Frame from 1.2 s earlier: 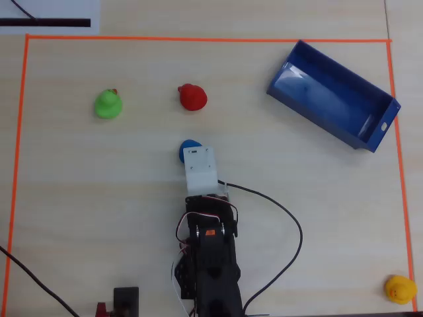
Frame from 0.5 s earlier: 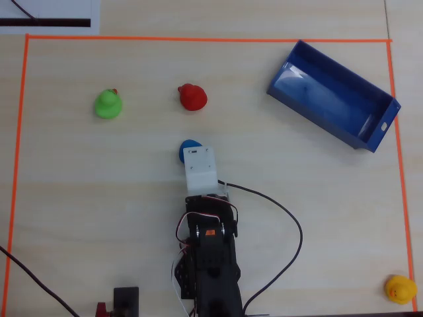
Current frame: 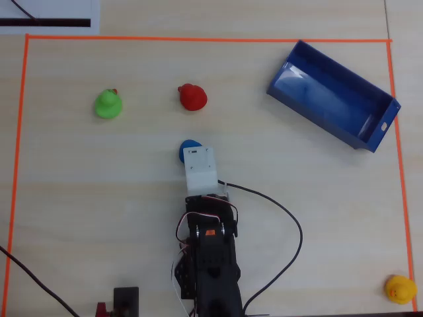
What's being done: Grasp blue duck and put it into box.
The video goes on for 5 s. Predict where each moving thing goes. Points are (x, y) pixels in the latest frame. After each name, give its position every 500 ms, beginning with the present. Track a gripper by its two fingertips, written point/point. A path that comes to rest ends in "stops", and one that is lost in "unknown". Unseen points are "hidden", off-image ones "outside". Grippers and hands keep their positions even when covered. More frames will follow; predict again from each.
gripper: (206, 198)/(204, 198) (206, 198)/(204, 198) (206, 198)/(204, 198) (204, 198)/(204, 198) (201, 147)/(170, 148) (199, 144)/(162, 146) (211, 151)/(174, 152) (205, 149)/(183, 153) (207, 148)/(199, 150) (265, 75)/(258, 73) (333, 65)/(328, 63)

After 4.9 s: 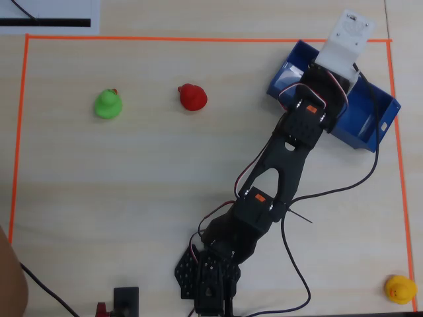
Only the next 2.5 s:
gripper: (336, 62)/(331, 59) (325, 79)/(318, 76) (332, 75)/(315, 62) (208, 128)/(208, 128) (205, 197)/(205, 197) (206, 197)/(206, 197)

